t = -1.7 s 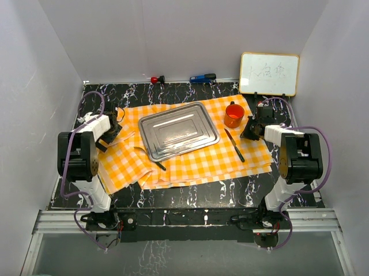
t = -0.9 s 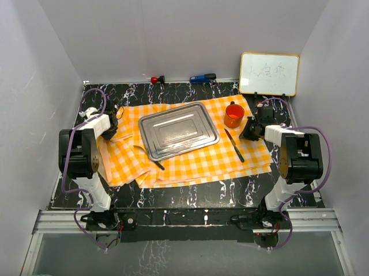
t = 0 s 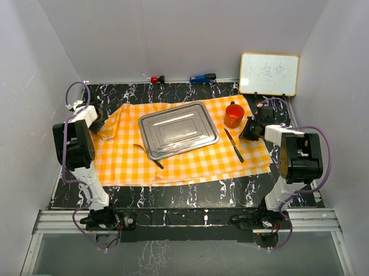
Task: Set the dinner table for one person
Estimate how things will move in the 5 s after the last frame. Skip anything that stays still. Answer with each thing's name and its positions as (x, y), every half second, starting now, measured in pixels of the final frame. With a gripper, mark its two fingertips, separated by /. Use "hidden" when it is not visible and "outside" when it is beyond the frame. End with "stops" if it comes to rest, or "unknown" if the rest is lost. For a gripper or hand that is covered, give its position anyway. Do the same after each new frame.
silver metal tray: (179, 130) (179, 130) (179, 130) (179, 130) (176, 130) (172, 130) stops
robot's left gripper: (95, 132)/(97, 130) (86, 127)/(92, 120) (92, 118)/(98, 111) (133, 121)/(141, 119) (127, 125)/(136, 123) (129, 122)/(139, 119) (128, 120)/(140, 118) (124, 120)/(142, 117) (123, 116)/(140, 113) (121, 121)/(137, 117) (105, 123)/(122, 117)

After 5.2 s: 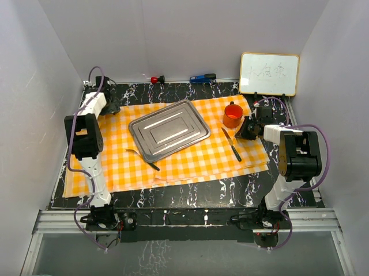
robot's left gripper: (97, 119)/(113, 114) (88, 95)/(106, 89) (106, 122)/(124, 117) (104, 132)/(121, 126) (101, 138)/(114, 131) (108, 126)/(111, 125) (108, 124)/(113, 122) (102, 129)/(113, 123) (107, 128)/(121, 122) (95, 156)/(108, 145) (103, 159)/(112, 149)
robot's right gripper: (235, 136)/(236, 136) (235, 135)/(236, 136) (235, 135)/(236, 135) (237, 128)/(238, 129) (238, 135)/(240, 135) (241, 136)/(242, 137) (245, 142)/(247, 143) (245, 142)/(247, 143) (245, 144)/(247, 144) (243, 144)/(244, 144) (239, 139)/(241, 139)

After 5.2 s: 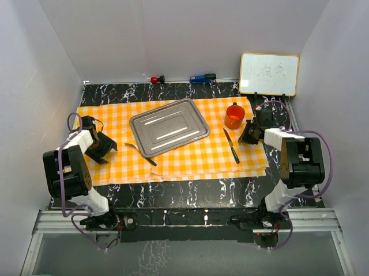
robot's left gripper: (108, 161)/(116, 150) (107, 161)/(112, 149) (107, 161)/(110, 149) (102, 141)/(110, 130) (103, 129)/(114, 118) (112, 130)/(125, 122) (115, 130)/(129, 123) (133, 131)/(145, 125) (131, 131)/(144, 125) (131, 131)/(144, 125) (131, 127)/(144, 122)
robot's right gripper: (239, 139)/(240, 140) (239, 134)/(240, 135) (239, 134)/(240, 135) (242, 144)/(244, 144) (243, 123)/(245, 123) (220, 111)/(223, 110) (215, 116)/(219, 115) (207, 118)/(210, 117) (204, 122)/(207, 121) (204, 122)/(206, 121) (204, 135)/(206, 134)

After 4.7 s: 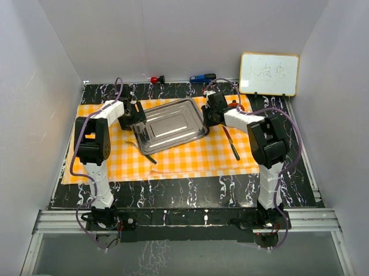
gold fork with dark handle: (141, 151) (137, 152) (136, 154) (136, 154) (136, 154) (136, 154) (136, 154) (136, 154) (134, 153) (117, 157) (102, 141)
robot's left gripper: (131, 129)/(144, 124) (131, 127)/(144, 122) (130, 127)/(144, 122) (121, 120)/(136, 114) (116, 132)/(131, 121) (111, 129)/(126, 116) (108, 127)/(125, 115) (108, 128)/(125, 115) (108, 129)/(125, 117) (104, 129)/(121, 116) (92, 130)/(109, 115)
robot's right gripper: (204, 124)/(206, 124) (202, 139)/(204, 139) (205, 138)/(209, 137) (188, 125)/(192, 124) (174, 146)/(177, 144) (154, 167)/(157, 163) (145, 162)/(150, 157) (145, 164)/(150, 159) (142, 161)/(144, 160) (131, 166)/(132, 165) (111, 150)/(113, 149)

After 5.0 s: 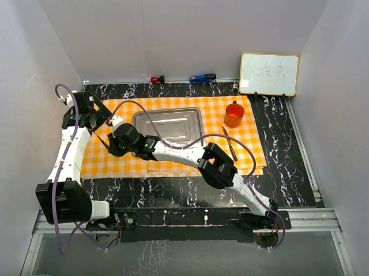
gold fork with dark handle: (101, 140) (119, 135) (129, 132) (129, 132) (129, 132) (129, 132) (129, 132) (128, 131) stops
robot's left gripper: (91, 130)/(108, 115) (92, 131)/(108, 117) (92, 132)/(109, 118) (101, 141)/(116, 128) (102, 133)/(102, 132) (104, 144)/(104, 143) (106, 145)/(106, 145) (103, 144)/(104, 144) stops
robot's right gripper: (110, 149)/(112, 148) (123, 145)/(130, 142) (132, 142)/(142, 136) (180, 102)/(182, 102) (223, 108)/(224, 108) (237, 112)/(238, 112) (234, 115)/(236, 116) (237, 111)/(238, 111) (243, 108)/(244, 108) (237, 134)/(239, 134) (231, 140)/(232, 140)

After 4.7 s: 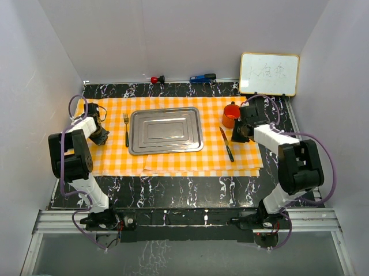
red-orange mug: (232, 115) (232, 115) (232, 115) (232, 115) (232, 115) (232, 115) (232, 115) (232, 115) (228, 114) (224, 113) (224, 113)
robot's left gripper: (103, 143)/(104, 143) (102, 144)/(102, 143) (96, 144)/(96, 143) (85, 145)/(85, 145) (75, 152)/(76, 151) (90, 120)/(91, 119) (106, 141)/(106, 140) (116, 148)/(117, 148) (111, 149)/(111, 149) (92, 152)/(92, 152) (83, 155)/(84, 154)

